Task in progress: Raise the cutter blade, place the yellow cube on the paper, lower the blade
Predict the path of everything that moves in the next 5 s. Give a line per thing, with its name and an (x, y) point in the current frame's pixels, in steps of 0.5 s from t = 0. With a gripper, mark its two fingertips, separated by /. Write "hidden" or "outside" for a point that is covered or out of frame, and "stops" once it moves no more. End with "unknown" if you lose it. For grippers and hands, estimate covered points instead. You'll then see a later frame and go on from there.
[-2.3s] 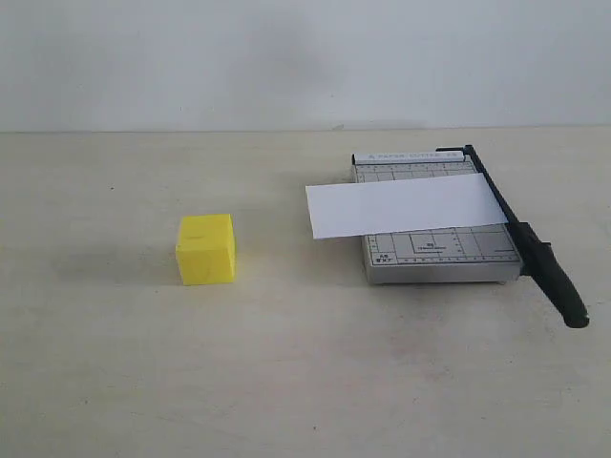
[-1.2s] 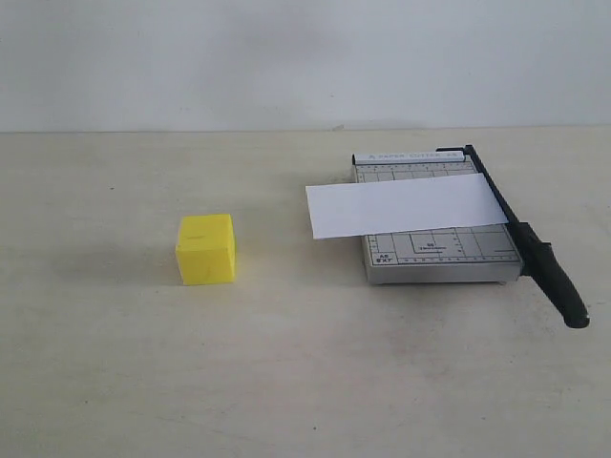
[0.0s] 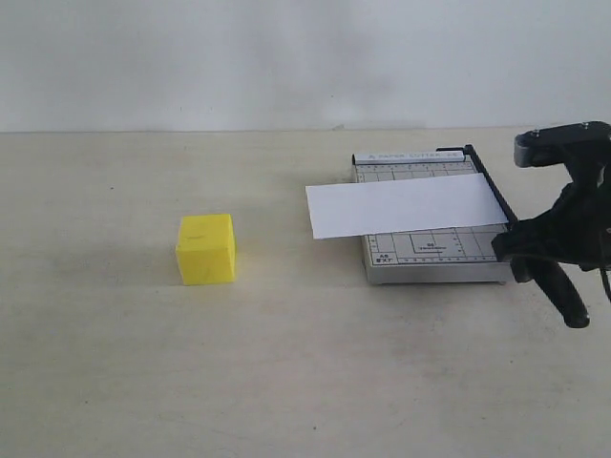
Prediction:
black cutter blade arm with handle: (528, 239) (528, 239) (530, 235) (534, 214) (540, 186) stops
robot's right gripper: (535, 253)/(600, 247) (537, 280)/(600, 272) (554, 280)/(578, 277) (568, 229)/(594, 227) (575, 188)/(602, 184) (544, 139)/(605, 130) outside outside outside stops

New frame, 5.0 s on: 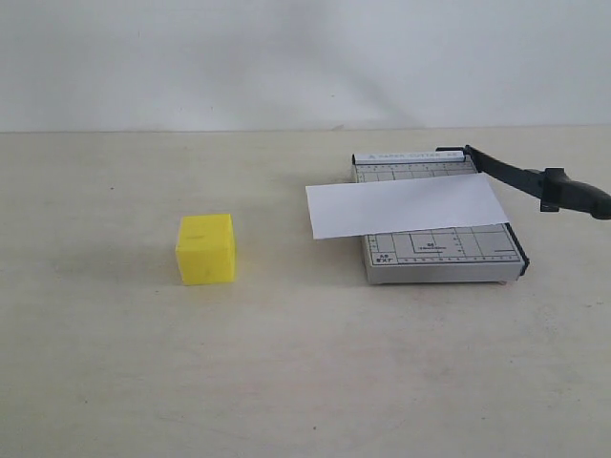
white paper strip: (406, 205) (406, 205) (406, 205) (406, 205) (406, 205) (408, 205) (420, 207) (434, 206) stops
robot's left gripper: outside (40, 128)/(51, 129) (234, 134)/(247, 141) (330, 152)/(341, 159) (373, 187)/(383, 194) (388, 192)/(399, 199) (398, 197)/(408, 205) (418, 197)/(429, 205) (414, 175)/(439, 192) (337, 151)/(372, 171) (166, 145)/(210, 146)

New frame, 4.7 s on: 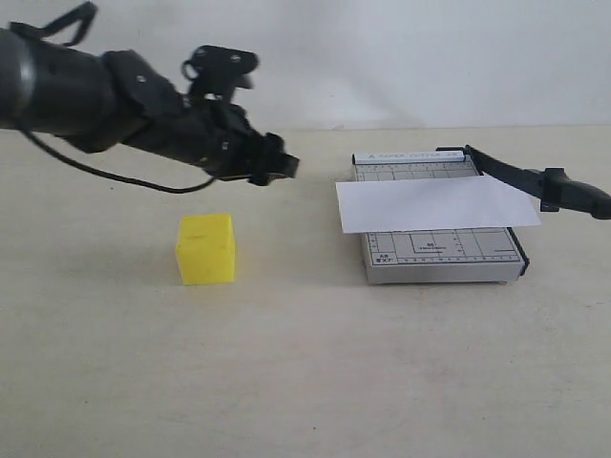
yellow cube: (205, 249) (205, 249) (205, 249) (205, 249) (205, 249) (205, 249) (205, 249) (205, 249) (205, 249) (202, 251) (294, 188)
robot's left gripper: (249, 157)/(288, 169) (152, 160)/(201, 159) (149, 200)/(214, 190) (149, 201)/(217, 204) (176, 184)/(245, 191) (164, 200)/(237, 200) (164, 223)/(236, 222) (170, 229)/(242, 225) (172, 241)/(243, 237) (182, 243)/(233, 239) (285, 126)/(334, 136)

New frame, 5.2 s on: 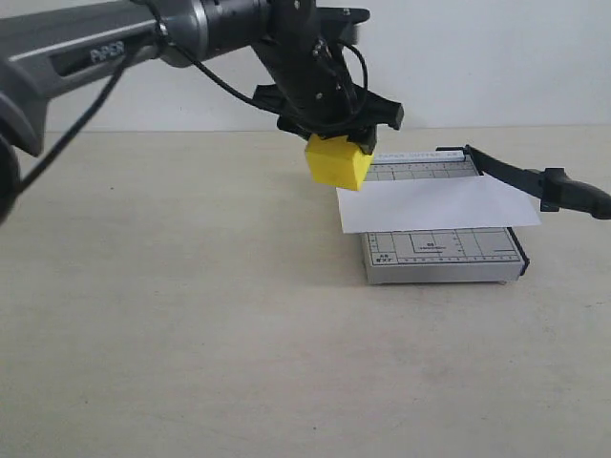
yellow cube: (340, 156) (365, 165) (390, 173) (403, 182) (401, 187) (405, 186) (406, 187) (402, 189) (400, 189) (407, 189) (409, 189)
robot's left gripper: (321, 138)/(369, 146) (378, 140)/(428, 146) (385, 163)/(434, 167) (384, 165)/(434, 170) (384, 173)/(433, 178) (386, 170)/(435, 176) (390, 170)/(439, 177) (386, 173)/(433, 185) (385, 171)/(431, 184) (387, 162)/(442, 176) (391, 131)/(446, 144)

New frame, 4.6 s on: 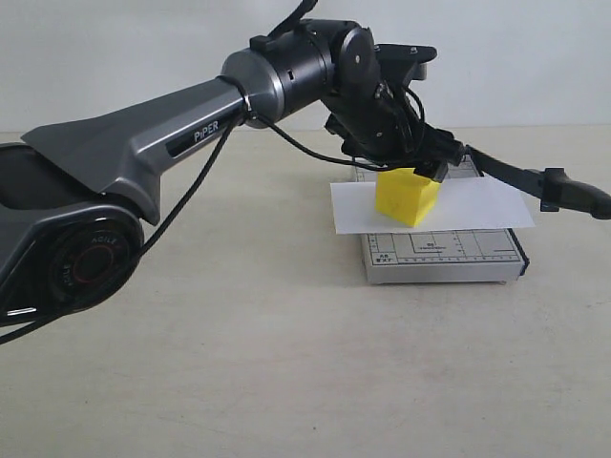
robot's left gripper: (387, 162)/(442, 176) (392, 108)/(438, 119) outside outside outside outside outside/(38, 76) outside outside outside outside

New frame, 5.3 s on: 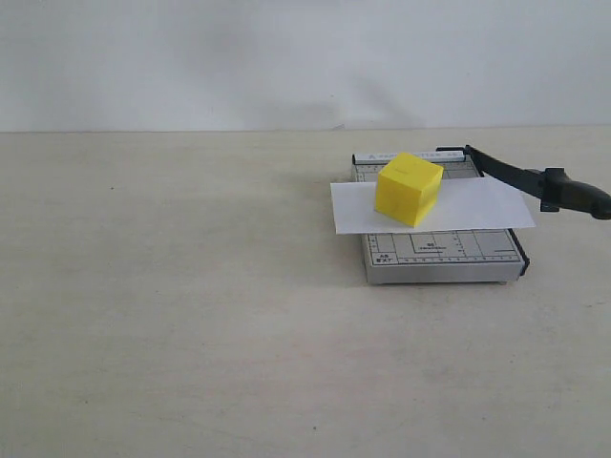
black cutter blade arm with handle: (540, 184) (540, 184) (540, 184) (540, 184) (539, 189) (534, 214) (530, 235) stops
robot's right gripper: outside (609, 139)/outside (584, 180)/outside (572, 197)/outside (592, 201)/outside (565, 282)/(590, 279) (559, 292)/(582, 290) (557, 296)/(580, 294) (538, 294)/(593, 291) outside outside

